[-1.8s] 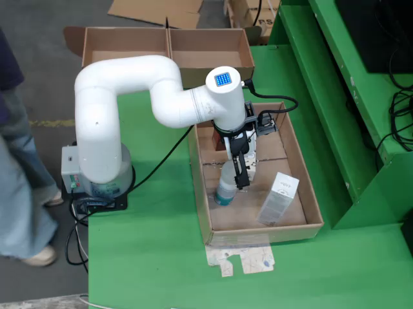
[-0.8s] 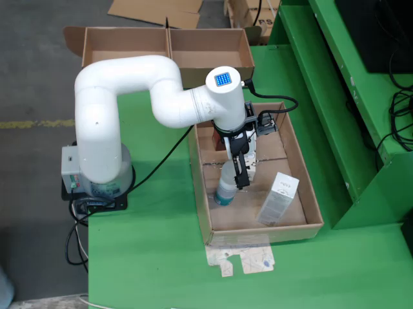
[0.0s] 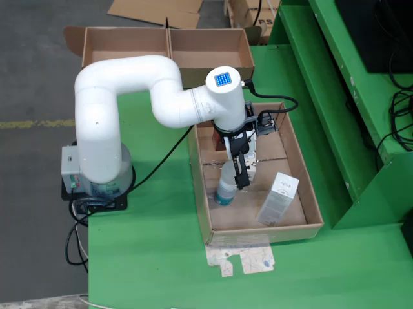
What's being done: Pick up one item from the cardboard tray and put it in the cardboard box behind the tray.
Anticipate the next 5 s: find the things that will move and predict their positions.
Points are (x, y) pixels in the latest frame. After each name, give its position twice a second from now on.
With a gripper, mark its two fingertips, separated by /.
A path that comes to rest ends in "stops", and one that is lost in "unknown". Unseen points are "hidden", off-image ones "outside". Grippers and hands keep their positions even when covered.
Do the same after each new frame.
black two-finger gripper: (240, 187)/(225, 135) (240, 187)/(225, 135) (240, 187)/(225, 135) (240, 187)/(225, 135) (240, 187)/(225, 135) (240, 187)/(225, 135) (239, 185)/(225, 132) (237, 183)/(226, 131) (236, 188)/(226, 135) (237, 192)/(227, 139) (237, 196)/(228, 143)

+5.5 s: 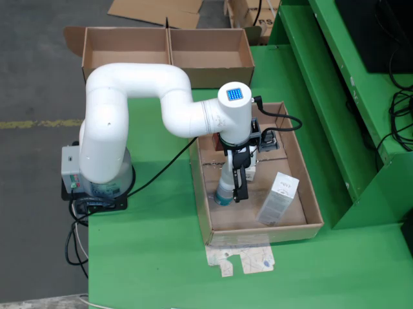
black two-finger gripper: (237, 200)/(228, 146) (239, 199)/(230, 145) (241, 197)/(232, 143) (243, 196)/(234, 142) (243, 195)/(235, 141) (245, 194)/(236, 140) (248, 195)/(237, 141) (249, 196)/(239, 142) (250, 196)/(240, 142) stops

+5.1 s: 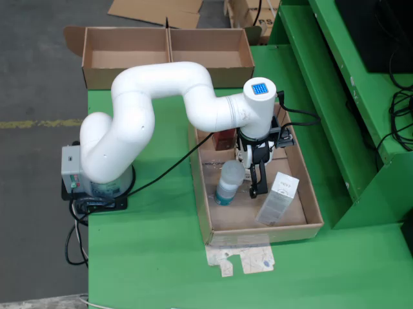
white and teal bottle: (228, 183) (228, 183) (228, 183) (228, 183) (228, 183) (228, 183) (228, 183) (228, 183) (224, 179) (226, 173) (229, 171)
black two-finger gripper: (253, 196)/(243, 142) (246, 196)/(236, 142) (239, 196)/(230, 142) (240, 194)/(231, 140) (240, 194)/(231, 140) (241, 194)/(231, 140) (241, 194)/(231, 140) (240, 193)/(231, 144) (238, 186)/(232, 154) (237, 180)/(234, 164) (236, 178)/(234, 167)

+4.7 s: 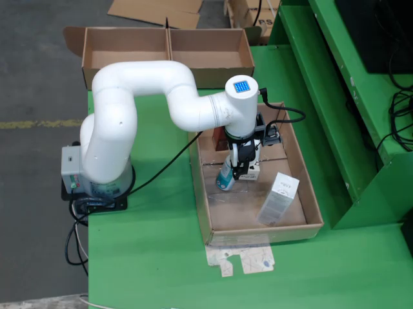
white and teal bottle: (229, 171) (229, 171) (229, 171) (229, 171) (229, 171) (229, 171) (229, 171) (228, 164) (227, 159) (227, 156) (227, 154)
black two-finger gripper: (236, 178)/(234, 167) (236, 178)/(234, 167) (236, 178)/(234, 167) (236, 178)/(234, 167) (236, 178)/(234, 167) (236, 178)/(234, 167) (236, 178)/(234, 167) (238, 187)/(233, 153) (240, 193)/(232, 144) stops

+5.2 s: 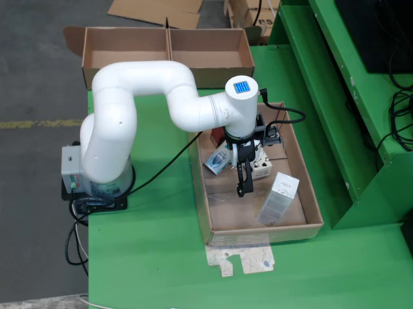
black two-finger gripper: (241, 195)/(231, 140) (242, 195)/(231, 141) (247, 189)/(227, 138) (248, 175)/(218, 129) (247, 171)/(213, 130) (248, 176)/(215, 135) (257, 172)/(221, 132) (263, 167)/(226, 129) (266, 162)/(228, 127) (260, 157)/(222, 124) (254, 152)/(215, 120)

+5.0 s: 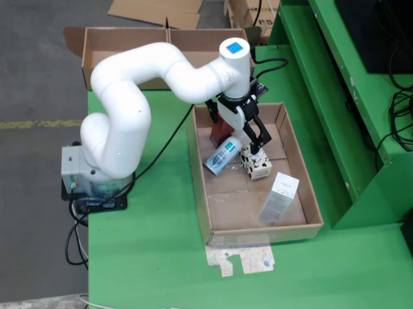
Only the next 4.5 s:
black two-finger gripper: (254, 152)/(215, 120) (254, 157)/(217, 123) (258, 163)/(221, 129) (262, 165)/(225, 133) (261, 167)/(224, 134) (258, 169)/(222, 136) (256, 169)/(220, 136) (254, 169)/(217, 138) stops

